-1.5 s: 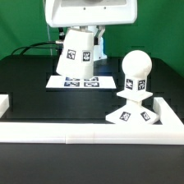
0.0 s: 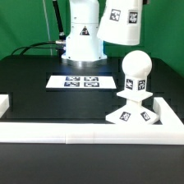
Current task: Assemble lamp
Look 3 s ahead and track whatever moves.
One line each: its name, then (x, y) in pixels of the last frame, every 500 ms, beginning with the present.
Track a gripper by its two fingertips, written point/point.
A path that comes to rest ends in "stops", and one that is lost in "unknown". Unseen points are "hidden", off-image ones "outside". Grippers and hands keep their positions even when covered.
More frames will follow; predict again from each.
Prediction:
white lamp shade: (121, 17) (134, 32) (135, 40) (133, 52) (132, 66) (131, 74) (131, 76)
white lamp bulb: (137, 70) (134, 69) (132, 68) stops
white lamp base: (133, 110) (130, 109) (129, 108) stops
gripper: (141, 6)/(143, 6) (155, 25)/(157, 24) (154, 26)/(156, 26) (148, 41)/(150, 41) (148, 50)/(150, 50) (141, 47)/(158, 47) (133, 40)/(166, 41)

